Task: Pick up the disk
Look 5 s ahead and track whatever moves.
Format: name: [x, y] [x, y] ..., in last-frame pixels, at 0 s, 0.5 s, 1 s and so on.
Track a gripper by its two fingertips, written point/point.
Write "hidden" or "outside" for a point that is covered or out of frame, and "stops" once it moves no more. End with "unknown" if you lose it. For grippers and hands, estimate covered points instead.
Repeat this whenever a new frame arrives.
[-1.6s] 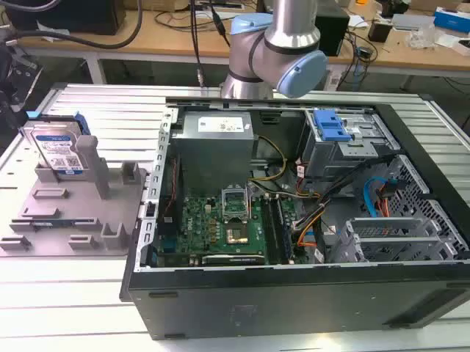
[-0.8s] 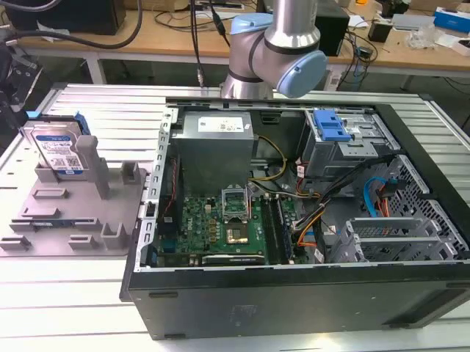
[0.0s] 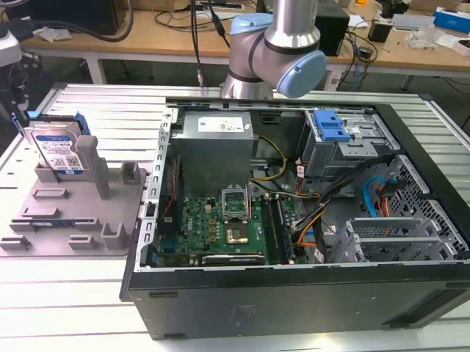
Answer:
black two-finger gripper: [23, 128]/[28, 123] [28, 127]/[32, 122] [31, 125]/[34, 121] [31, 125]/[34, 121] [30, 125]/[34, 121] [30, 125]/[34, 121] [30, 125]/[34, 121] [29, 125]/[34, 120] [27, 125]/[33, 119] [26, 126]/[34, 117] [24, 127]/[35, 115]

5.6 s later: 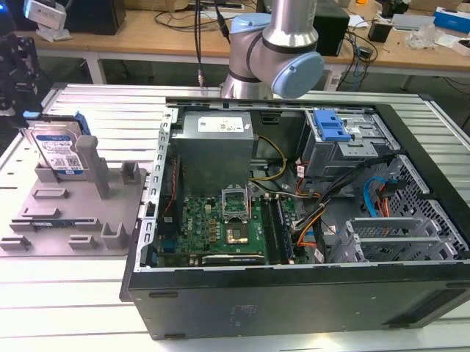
black two-finger gripper: [21, 128]/[37, 112] [18, 119]/[34, 105] [14, 111]/[31, 97] [10, 111]/[27, 97] [10, 112]/[27, 98] [12, 114]/[28, 100] [16, 118]/[31, 103] [20, 121]/[34, 106] [24, 123]/[36, 109] [25, 125]/[38, 111] [26, 126]/[39, 112]

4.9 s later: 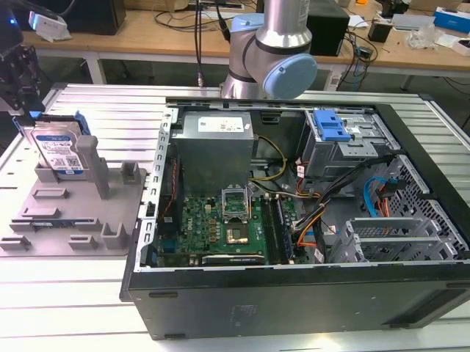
black two-finger gripper: [26, 126]/[39, 112] [26, 126]/[39, 112] [27, 127]/[39, 113] [27, 128]/[40, 114] [28, 129]/[40, 115] [28, 131]/[41, 117] [29, 132]/[41, 118] [30, 133]/[42, 119] [31, 135]/[43, 121] stops

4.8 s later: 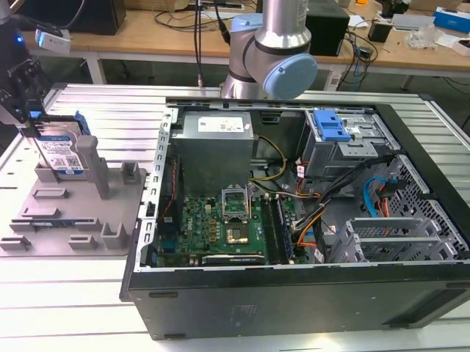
hard disk in blue caddy: [59, 147] [59, 147] [59, 147] [59, 147] [59, 147] [59, 147] [59, 147] [59, 147] [58, 144] [56, 140] [52, 131]
black two-finger gripper: [32, 137]/[43, 123] [32, 138]/[44, 124] [33, 138]/[43, 126] [35, 137]/[41, 128] [35, 137]/[41, 129] [35, 137]/[41, 129] [35, 137]/[41, 129] [35, 137]/[41, 129] [34, 134]/[40, 126] [32, 131]/[38, 122] [26, 120]/[33, 112]

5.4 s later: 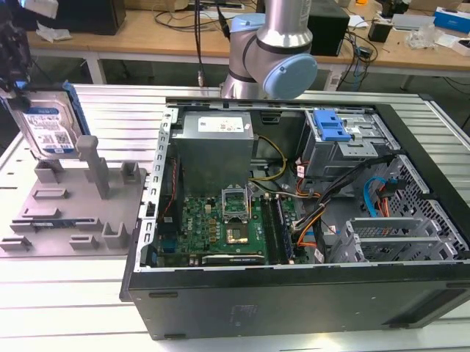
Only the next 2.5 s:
hard disk in blue caddy: [48, 121] [40, 104] [33, 88] [27, 73] [20, 59] [15, 47]
black two-finger gripper: [21, 109]/[27, 101] [11, 90]/[18, 82] [4, 72]/[11, 64] [3, 56]/[7, 48] [1, 39]/[3, 31] [0, 26]/[0, 18]

